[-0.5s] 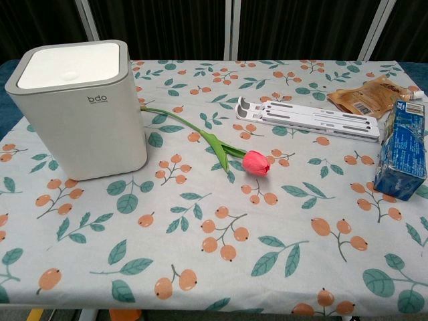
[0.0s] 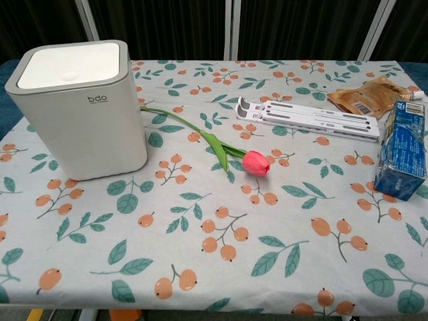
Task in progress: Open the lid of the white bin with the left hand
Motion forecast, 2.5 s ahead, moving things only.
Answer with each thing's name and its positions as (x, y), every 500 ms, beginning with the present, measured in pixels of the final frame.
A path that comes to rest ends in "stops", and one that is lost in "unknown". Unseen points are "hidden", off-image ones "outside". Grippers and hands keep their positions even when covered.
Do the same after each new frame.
white bin lid: (71, 65) (71, 65) (72, 65) (74, 66) (68, 23) (69, 24)

